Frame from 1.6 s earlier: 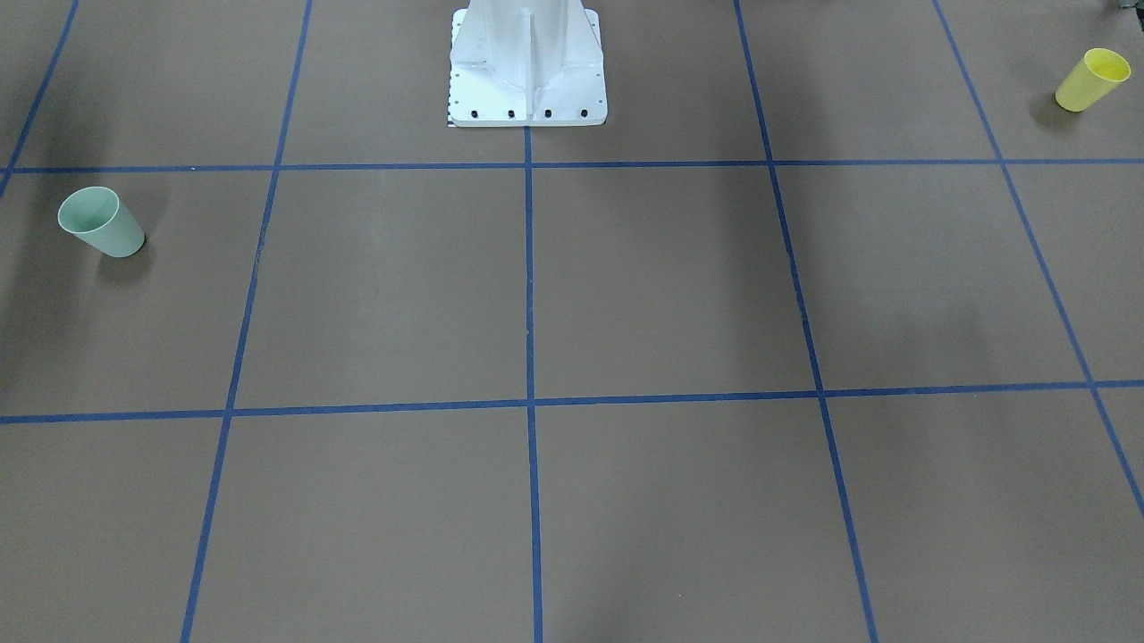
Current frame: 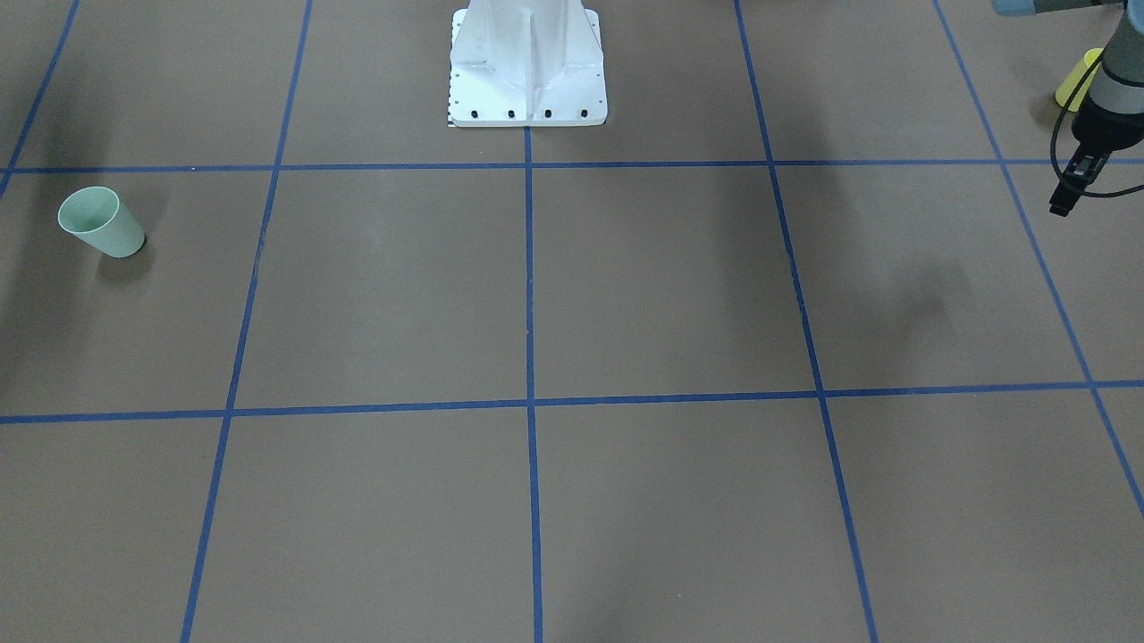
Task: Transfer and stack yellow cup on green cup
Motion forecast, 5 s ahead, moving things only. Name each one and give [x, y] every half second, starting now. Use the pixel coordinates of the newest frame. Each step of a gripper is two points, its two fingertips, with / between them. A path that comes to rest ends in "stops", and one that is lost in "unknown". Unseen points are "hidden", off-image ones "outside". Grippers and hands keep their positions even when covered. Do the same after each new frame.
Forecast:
robot's left gripper: [1087, 169]/[1058, 213] [1073, 138]/[1071, 188] [1061, 92]/[1084, 135] [1058, 72]/[1087, 108] [1063, 76]/[1090, 112] [1067, 65]/[1094, 102] [1075, 63]/[1103, 100] [1070, 63]/[1095, 98] [1115, 54]/[1133, 81] outside outside

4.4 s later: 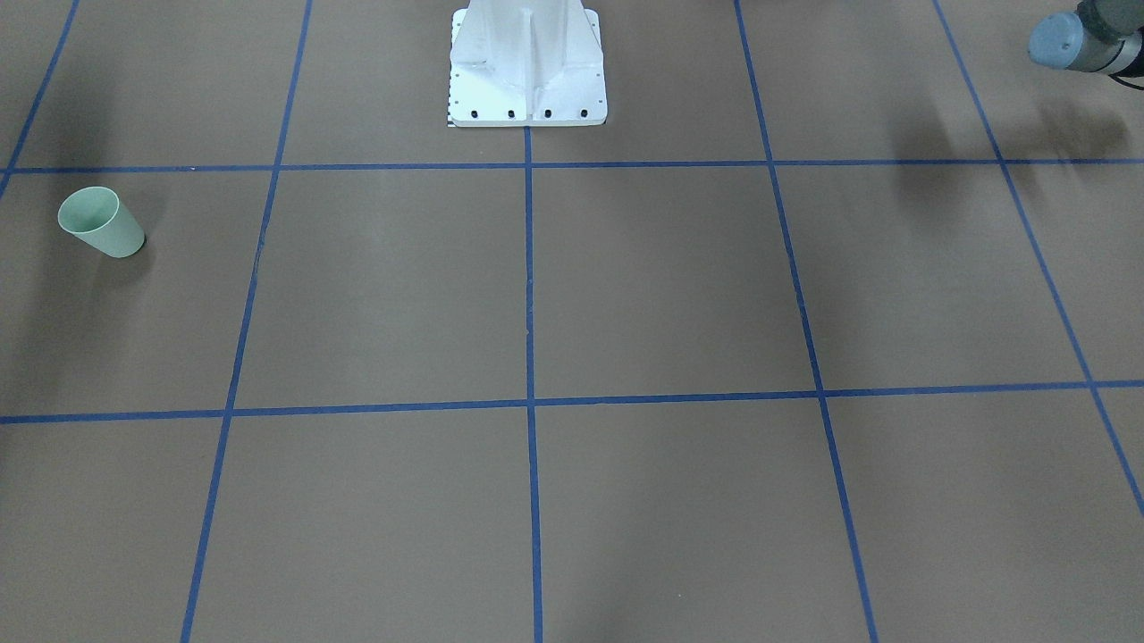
yellow cup: hidden hidden hidden hidden hidden hidden hidden [786, 306] [552, 261] [515, 231] [478, 201]
robot's left gripper: outside outside outside outside outside [1122, 238]/[1091, 267] [929, 341]/[887, 348] [718, 353]/[669, 336] [553, 294]/[514, 261] [497, 253]/[467, 212] [482, 237]/[455, 196]
robot's right gripper: outside outside outside outside outside outside outside [6, 259]/outside [143, 249]/[69, 266] [311, 215]/[242, 235] [395, 188]/[328, 215]

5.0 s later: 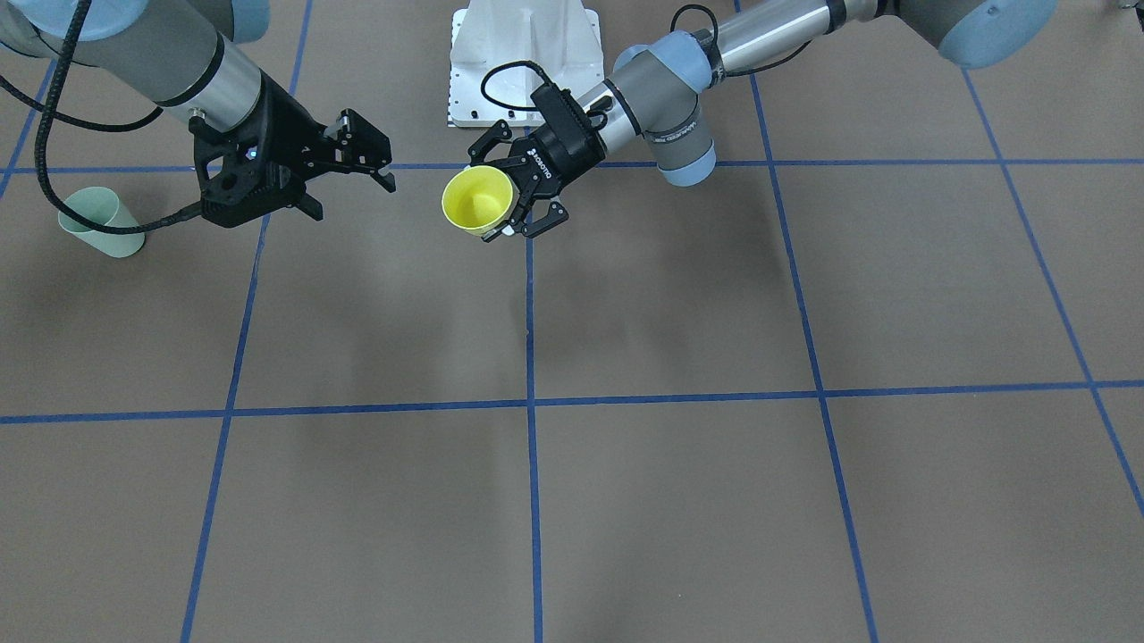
yellow cup: [479, 202] [465, 194] [451, 187] [438, 180] [425, 176] [418, 174] [418, 176] [418, 177] [418, 176] [415, 173] [321, 189]
robot's left gripper: [483, 237]/[455, 196] [472, 227]/[446, 186] [447, 215]/[422, 173] [443, 213]/[418, 171] [429, 208]/[406, 167] [425, 210]/[404, 171] [425, 212]/[405, 174] [428, 215]/[408, 177] [427, 213]/[407, 175] [427, 208]/[402, 160] [427, 202]/[400, 149]
robot's right gripper: [392, 190]/[325, 216] [433, 170]/[367, 200] [453, 166]/[389, 195] [448, 168]/[386, 195] [442, 171]/[379, 194] [434, 171]/[372, 193] [431, 172]/[379, 190] [425, 176]/[387, 189] [418, 181]/[397, 188] [401, 183]/[396, 184] [349, 196]/[346, 197]

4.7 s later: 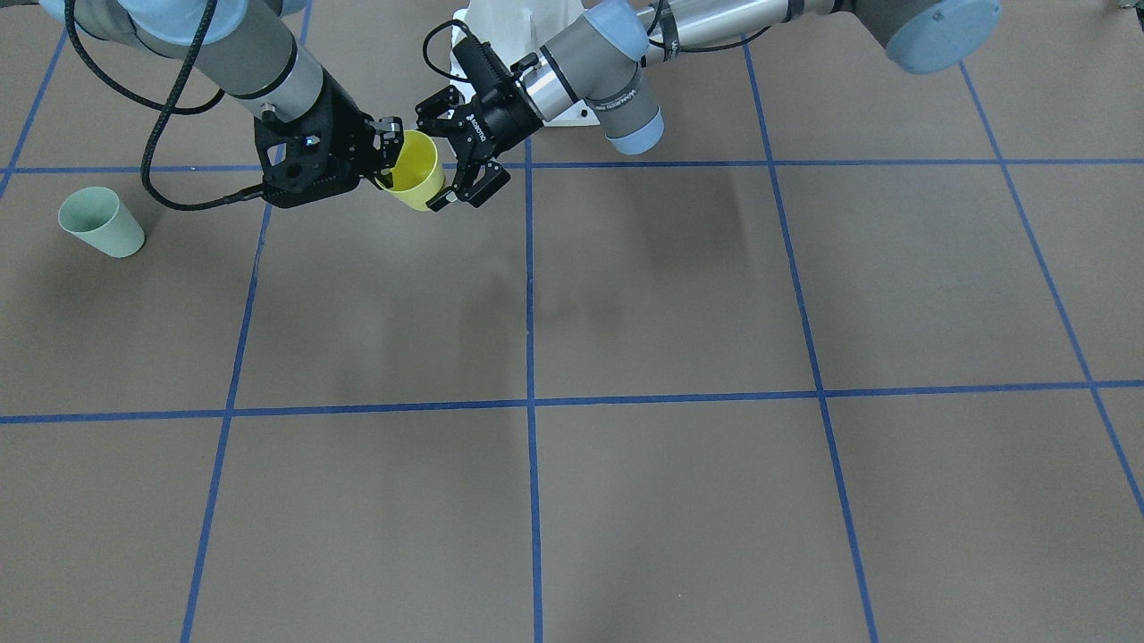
yellow cup: [415, 171] [265, 199] [116, 227] [88, 203] [59, 179] [56, 178] [60, 184] [63, 189] [80, 203] [93, 213] [93, 213]
robot's left gripper: [428, 204]/[401, 151] [428, 203]/[400, 150] [441, 218]/[405, 168] [446, 222]/[408, 173] [445, 221]/[407, 172] [446, 221]/[408, 173] [449, 223]/[409, 175] [450, 224]/[410, 177] [449, 224]/[409, 177] [499, 264]/[455, 220] [633, 373]/[580, 347]
robot's right gripper: [391, 185]/[388, 186] [291, 207]/[288, 207] [94, 223]/[91, 222] [15, 164]/[12, 163] [21, 168]/[18, 167] [30, 175]/[27, 174] [38, 182]/[35, 181] [40, 189]/[37, 188] [50, 191]/[27, 188] [68, 190]/[3, 182] [61, 221]/outside

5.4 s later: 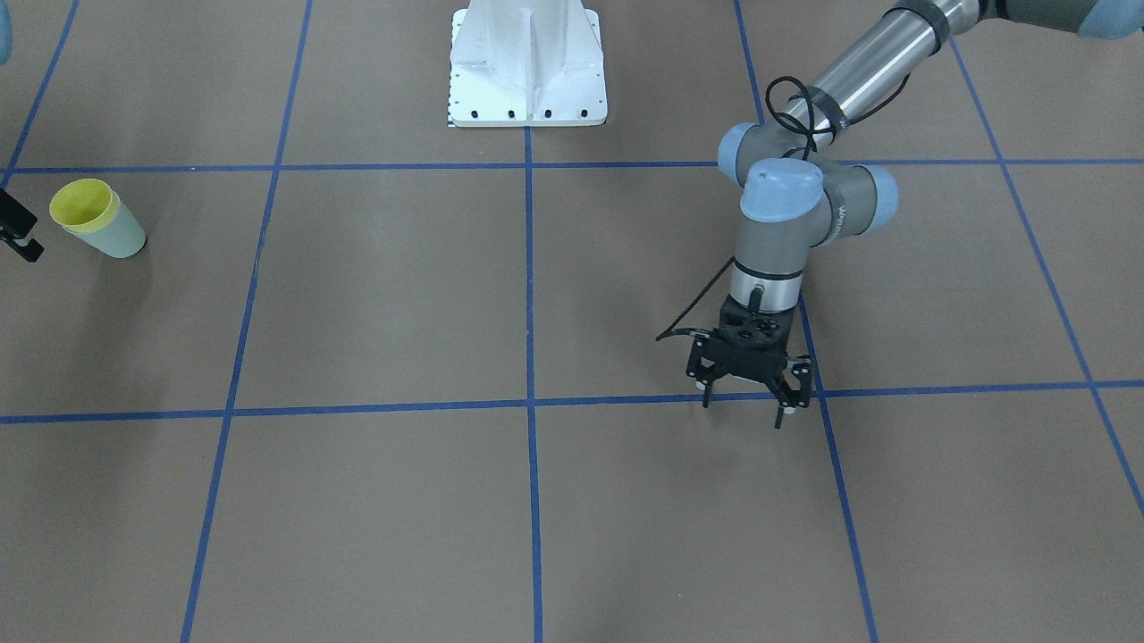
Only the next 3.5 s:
robot's left gripper: [770, 422]/[705, 403] [942, 427]/[870, 418] [1141, 359]/[1068, 352] outside outside outside outside outside
robot's right gripper: [37, 256]/outside outside outside outside outside outside outside outside

